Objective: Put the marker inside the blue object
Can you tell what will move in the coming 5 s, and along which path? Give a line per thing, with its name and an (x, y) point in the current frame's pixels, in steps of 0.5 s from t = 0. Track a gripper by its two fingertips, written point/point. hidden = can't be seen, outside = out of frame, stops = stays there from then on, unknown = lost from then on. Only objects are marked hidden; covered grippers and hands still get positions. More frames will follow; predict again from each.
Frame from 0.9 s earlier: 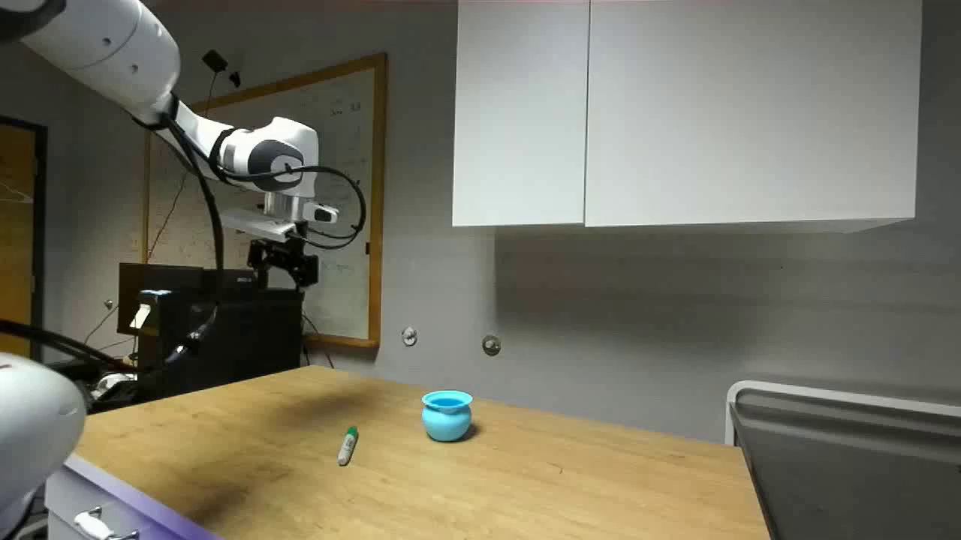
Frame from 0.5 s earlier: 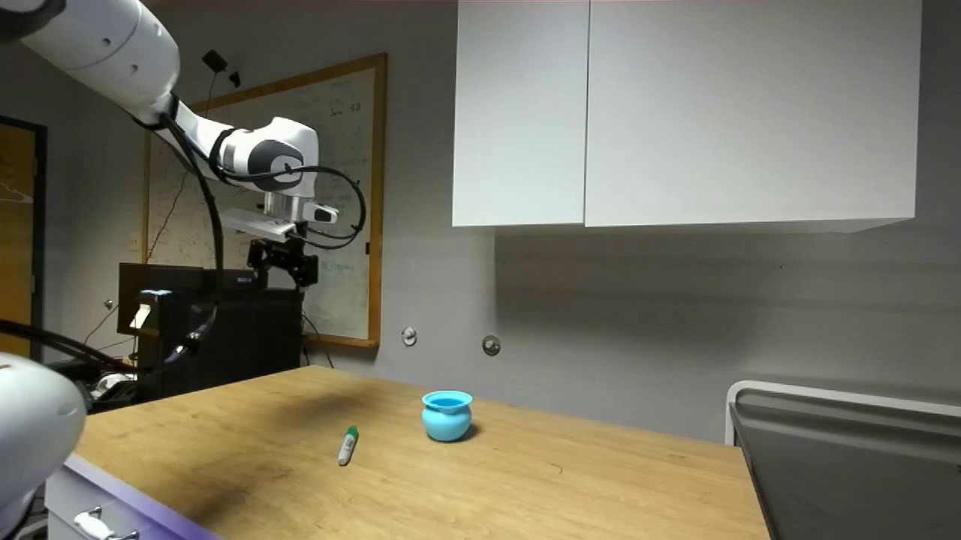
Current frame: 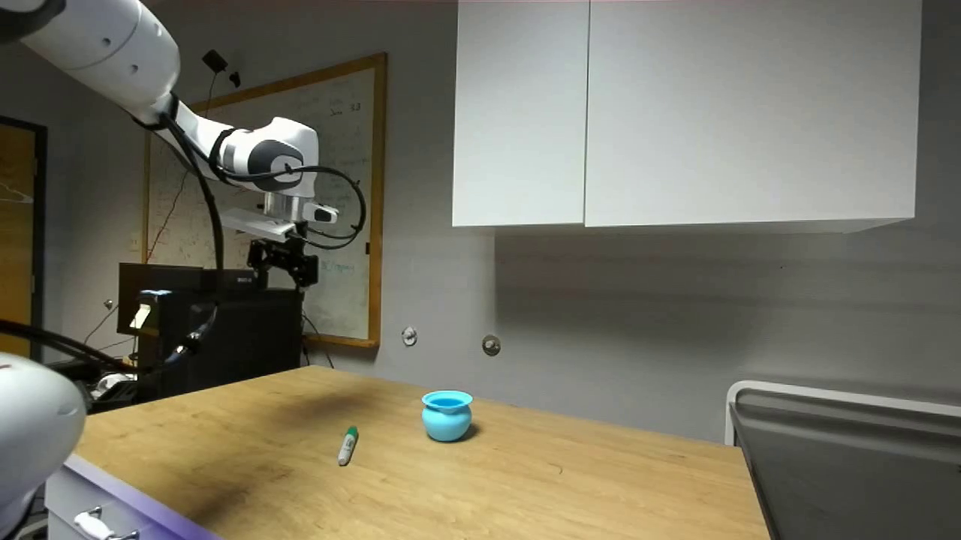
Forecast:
marker with green cap: (347, 445) (347, 445) (347, 445) (347, 445) (347, 445) (347, 445) (347, 445) (347, 445) (350, 440) (355, 405) (372, 357)
gripper: (298, 300)/(264, 289) (310, 309)/(277, 297) (338, 336)/(306, 325) (355, 377)/(317, 369) (363, 412)/(320, 407) (360, 413)/(316, 410) (361, 438)/(316, 434) (362, 450)/(327, 446) (356, 449)/(346, 448) (359, 406)/(351, 405) (373, 355)/(365, 354)

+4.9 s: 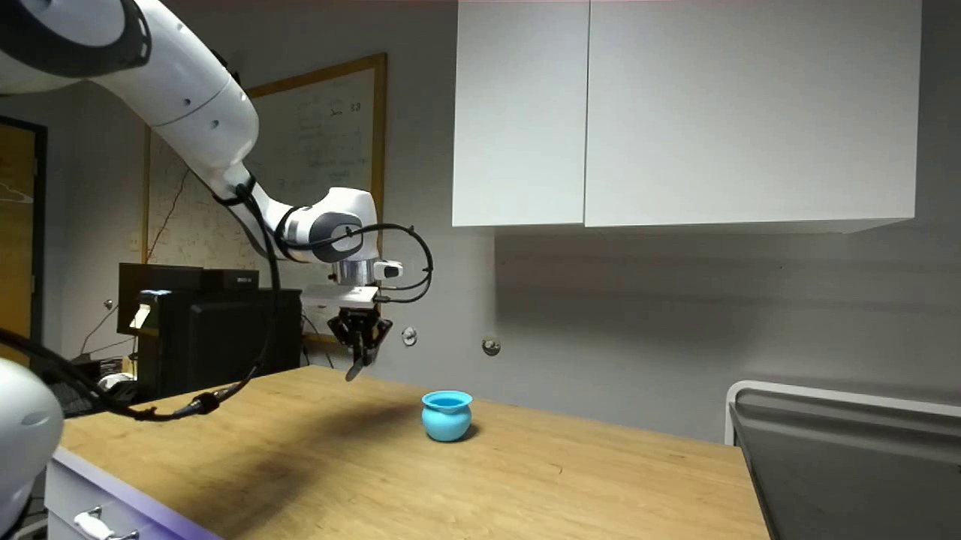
marker with green cap: (359, 363) (407, 341) (455, 320) (455, 330) (455, 340) (455, 350) (448, 355) (442, 360) (451, 370) (455, 375) (458, 376)
gripper: (366, 365)/(358, 365) (407, 339)/(400, 338) (461, 324)/(455, 323) (468, 332)/(463, 331) (462, 336)/(457, 335) (461, 354)/(457, 354) (456, 361)/(453, 360) (445, 363)/(442, 363) (455, 374)/(452, 374) (460, 380)/(456, 380) (463, 381)/(460, 381)

